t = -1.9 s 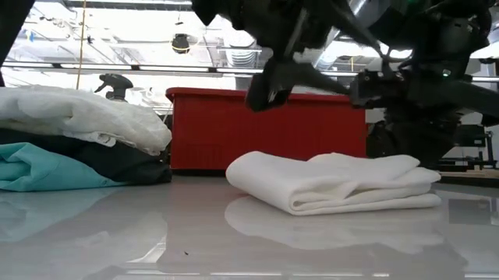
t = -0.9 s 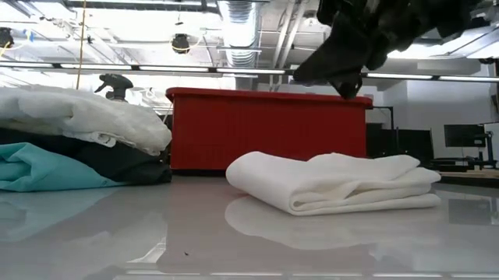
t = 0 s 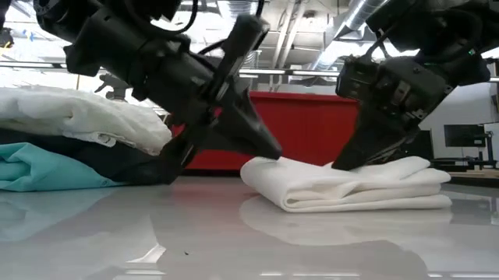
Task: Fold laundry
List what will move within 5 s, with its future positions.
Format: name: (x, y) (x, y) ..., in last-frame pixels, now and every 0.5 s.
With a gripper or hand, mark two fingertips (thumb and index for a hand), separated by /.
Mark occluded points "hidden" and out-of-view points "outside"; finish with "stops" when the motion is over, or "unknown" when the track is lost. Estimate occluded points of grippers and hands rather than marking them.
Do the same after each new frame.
folded white napkin: (345, 185) (343, 185) (342, 184) (342, 184) (342, 184) (342, 184) (342, 184) (339, 178) (332, 160) (325, 143) (249, 116)
robot's left gripper: (279, 153)/(279, 153) (257, 185)/(257, 185) (309, 98)/(312, 94) outside outside (234, 115)/(275, 85) (228, 171)/(276, 144) (267, 208)/(316, 174) (286, 205)/(288, 204) (304, 105)/(304, 105) (251, 50)/(251, 50)
robot's right gripper: (336, 169)/(336, 169) (320, 132)/(320, 133) (455, 90)/(449, 113) (494, 110)/(483, 134) outside outside outside outside stops

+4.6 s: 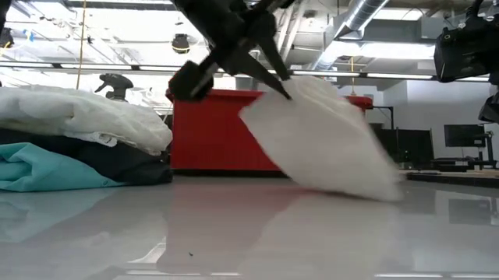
folded white napkin: (324, 140) (230, 110) (137, 80) (91, 72) (76, 78) (72, 80) (71, 81) (76, 79) (71, 85) (68, 88) (66, 93)
robot's left gripper: (292, 93)/(292, 93) (242, 38)/(242, 38) (124, 25)/(124, 25) (78, 37)/(78, 37) (67, 50)/(73, 49) (48, 48)/(61, 43) (59, 52)/(67, 46) (73, 60)/(84, 57) (84, 63)/(97, 63) (118, 44)/(134, 41) (97, 83)/(105, 79)
robot's right gripper: outside outside outside (475, 157)/(469, 171) (474, 156)/(468, 170) (430, 141)/(429, 158) (392, 130)/(396, 149) (375, 123)/(382, 144) (376, 123)/(381, 144) (375, 121)/(380, 143) (361, 122)/(367, 142)

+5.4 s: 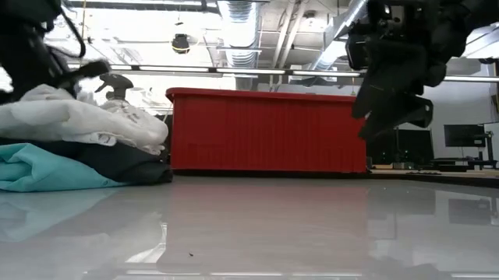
folded white napkin: (66, 104) (104, 115) (188, 106) (223, 97) (224, 93) (220, 97) (219, 98) (219, 98) (219, 98) (218, 98) (212, 96)
white textured towel: (73, 125) (100, 132) (186, 125) (225, 122) (229, 121) (229, 121) (229, 121) (229, 121) (229, 121) (225, 124) (216, 129)
black cloth: (87, 161) (118, 165) (202, 167) (240, 166) (242, 166) (242, 166) (242, 166) (242, 166) (242, 166) (240, 166) (230, 167)
turquoise cloth: (41, 170) (62, 171) (139, 173) (172, 174) (174, 173) (174, 173) (174, 173) (174, 173) (174, 173) (173, 173) (163, 173)
robot's left gripper: (78, 137)/(78, 137) (103, 173)/(103, 173) (200, 177)/(200, 177) (236, 115)/(241, 109) (230, 109)/(256, 79) (216, 86)/(240, 51) (171, 67)/(191, 40) (122, 104)/(147, 81) (132, 114)/(155, 87) (125, 143)/(151, 116) (127, 175)/(156, 146)
robot's right gripper: (354, 116)/(361, 138) (345, 97)/(351, 125) (331, 112)/(343, 136) (353, 63)/(360, 88) (350, 26)/(353, 59) (334, 10)/(338, 51) (285, 46)/(296, 77) (353, 87)/(368, 109) (321, 91)/(349, 110) (304, 131)/(336, 150) (294, 160)/(328, 178)

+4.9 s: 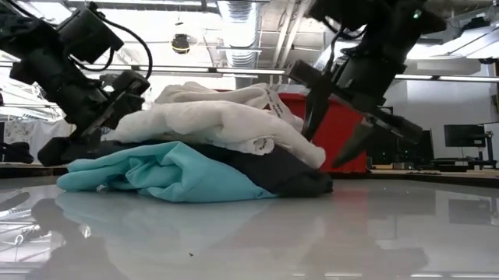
folded white napkin: (214, 97) (203, 89) (187, 81) (183, 76) hidden hidden (249, 3) (264, 40) hidden hidden hidden
white textured towel: (218, 129) (204, 129) (175, 126) (167, 125) (197, 92) (239, 35) (249, 19) (256, 56) hidden hidden hidden
black cloth: (234, 167) (217, 166) (184, 164) (179, 166) (209, 130) (246, 69) (256, 50) hidden hidden hidden hidden
turquoise cloth: (168, 173) (147, 172) (130, 170) (136, 168) (172, 132) (219, 72) (237, 50) (244, 77) hidden hidden hidden
hand on the left: outside outside outside outside outside outside outside outside outside (218, 11)/(144, 69) (193, 33)/(106, 71)
robot's left gripper: (122, 173)/(150, 144) (141, 190)/(170, 159) (147, 192)/(168, 170) (163, 177)/(171, 169) (191, 128)/(196, 119) (231, 65)/(232, 58) (238, 23)/(238, 17) (254, 75)/(255, 71) (259, 126)/(260, 122) (236, 150)/(242, 142) (228, 151)/(235, 140)
robot's right gripper: (299, 154)/(333, 171) (264, 190)/(298, 211) (229, 201)/(251, 221) (212, 205)/(218, 210) (239, 151)/(243, 154) (261, 86)/(264, 89) (253, 39)/(255, 42) (261, 86)/(263, 88) (276, 129)/(278, 130) (281, 142)/(287, 145) (289, 135)/(299, 143)

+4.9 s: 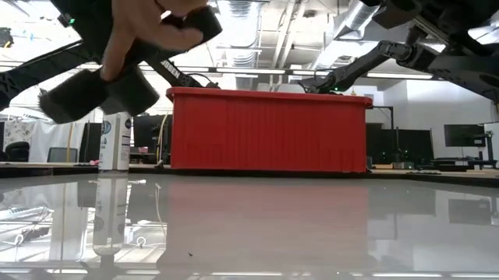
hand on the left: (200, 37)/(106, 78) (169, 16)/(108, 42) (144, 0)/(110, 14) outside (251, 2)/(223, 23) (259, 8)/(226, 75) outside outside outside outside outside
robot's left gripper: (225, 155)/(233, 145) (234, 138)/(239, 125) (221, 123)/(229, 112) (246, 102)/(252, 88) (264, 122)/(269, 108) (257, 155)/(265, 143) (265, 113)/(268, 98) (263, 18)/outside outside outside outside
robot's right gripper: (288, 139)/(299, 147) (288, 112)/(297, 121) (279, 98)/(287, 107) (269, 84)/(275, 94) (278, 74)/(282, 84) (277, 74)/(280, 84) (285, 55)/(288, 66) (310, 5)/(308, 18) outside outside outside

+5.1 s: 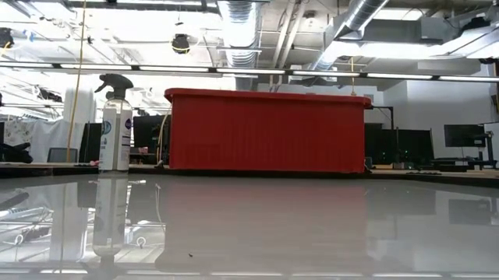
robot's left gripper: outside (148, 15)/outside outside (143, 2)/outside (122, 43)/(129, 20) (107, 42)/(110, 18) (120, 80)/(127, 62) (134, 90)/(136, 74) (133, 88)/(133, 70) stops
robot's right gripper: outside outside outside outside outside outside outside outside/(445, 1) (494, 11)/(444, 28) (495, 19)/(445, 34) (495, 19)/(445, 34)

